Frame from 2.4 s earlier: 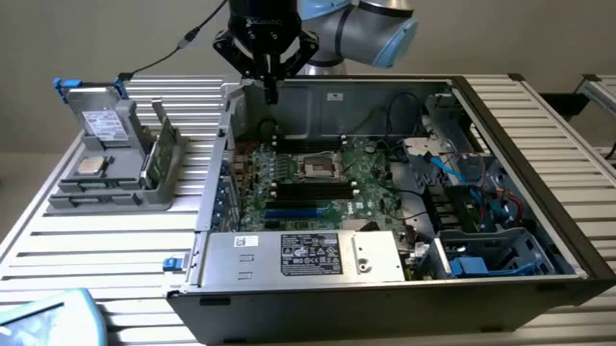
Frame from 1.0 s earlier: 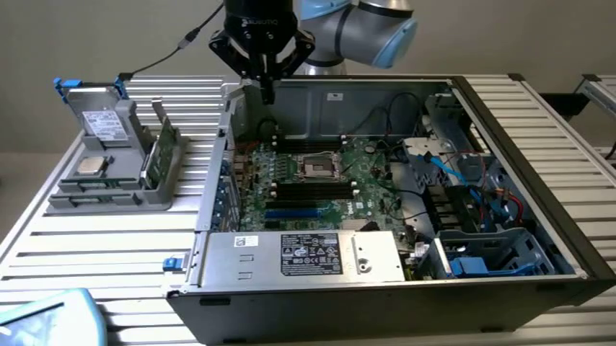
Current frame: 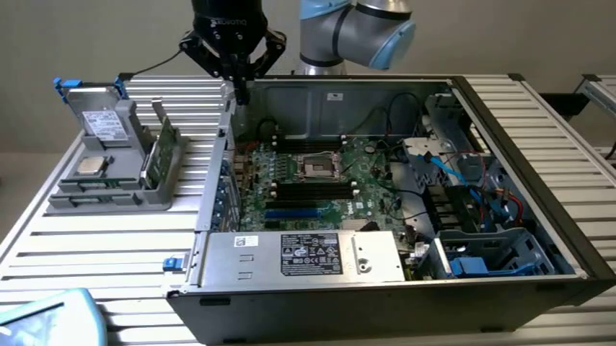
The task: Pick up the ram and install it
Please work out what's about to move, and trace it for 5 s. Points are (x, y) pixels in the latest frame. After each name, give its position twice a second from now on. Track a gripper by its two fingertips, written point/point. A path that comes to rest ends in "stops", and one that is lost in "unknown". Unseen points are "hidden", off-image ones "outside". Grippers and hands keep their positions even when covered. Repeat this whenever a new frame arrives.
gripper: (246, 100)/(245, 100) (231, 100)/(231, 100) (217, 100)/(216, 100) (202, 101)/(201, 101) (186, 101)/(185, 101) (169, 101)/(168, 101) (152, 102)/(151, 102) (135, 102)/(134, 102) (117, 102)/(116, 102) (98, 103)/(98, 103) (81, 103)/(81, 103)

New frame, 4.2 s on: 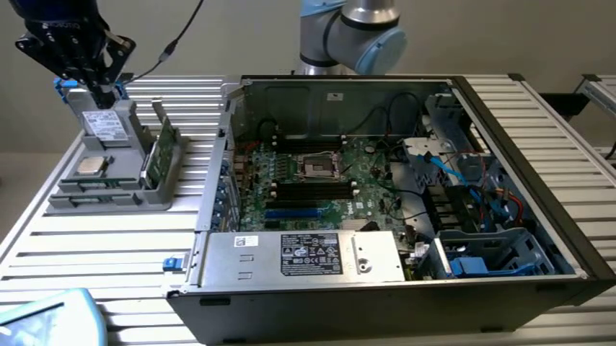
gripper: (109, 103)/(109, 103) (91, 103)/(91, 103) (76, 103)/(75, 103) (64, 104)/(64, 104) (58, 104)/(58, 104) stops

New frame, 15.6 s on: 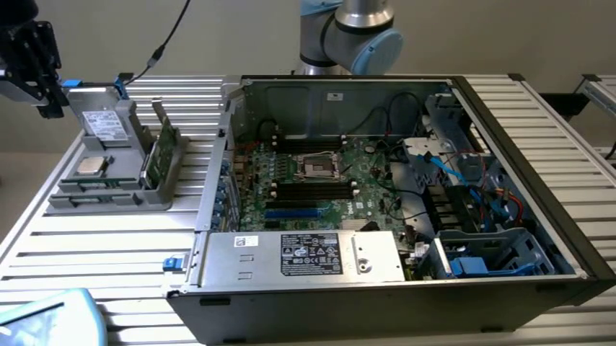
gripper: (59, 104)/(54, 114) (59, 105)/(55, 114) (61, 107)/(56, 117) (61, 111)/(56, 120) (63, 115)/(58, 124) (67, 120)/(62, 130) (70, 125)/(66, 134) (73, 130)/(68, 139) (75, 134)/(71, 144) (77, 139)/(73, 149) (80, 143)/(76, 152)

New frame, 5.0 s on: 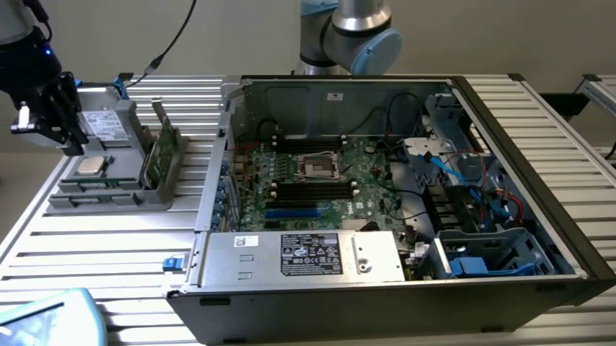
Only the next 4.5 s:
gripper: (80, 143)/(76, 152) (81, 146)/(77, 155) (81, 148)/(77, 158) (83, 151)/(78, 161) (85, 155)/(80, 165) (86, 158)/(81, 168) (87, 161)/(82, 171) (88, 164)/(84, 174) (90, 167)/(86, 177) (92, 171)/(87, 181)

